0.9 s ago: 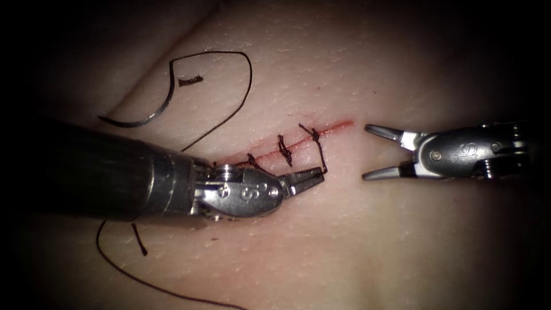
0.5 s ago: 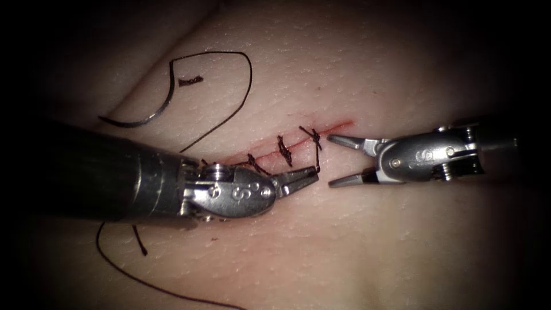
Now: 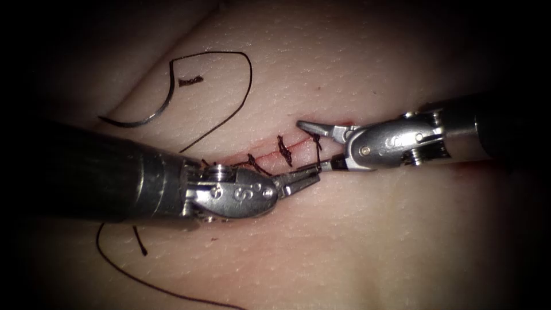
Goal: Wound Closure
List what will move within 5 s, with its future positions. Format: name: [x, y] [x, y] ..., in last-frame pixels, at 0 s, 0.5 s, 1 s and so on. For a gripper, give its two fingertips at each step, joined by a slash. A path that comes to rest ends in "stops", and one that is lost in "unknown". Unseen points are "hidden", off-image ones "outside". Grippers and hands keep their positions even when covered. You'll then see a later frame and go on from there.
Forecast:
black suture thread tail: [319, 164] [318, 164] [314, 170] [311, 175] [201, 220] [94, 266] [88, 286] stops
left gripper: [317, 170]/[319, 178] [317, 170]/[319, 178] [313, 176]/[316, 184] [308, 182]/[312, 190] [195, 231]/[197, 240] [84, 276]/[88, 285] outside outside outside outside [177, 133]/[182, 209]
right gripper: [297, 124]/[292, 170] [279, 127]/[279, 171] [277, 141]/[278, 166] [275, 155]/[276, 160] [321, 139]/[319, 186] [319, 142]/[317, 189] [317, 146]/[313, 193] [316, 150]/[312, 198] [329, 147]/[325, 197] [351, 139]/[348, 191] [373, 131]/[371, 184]

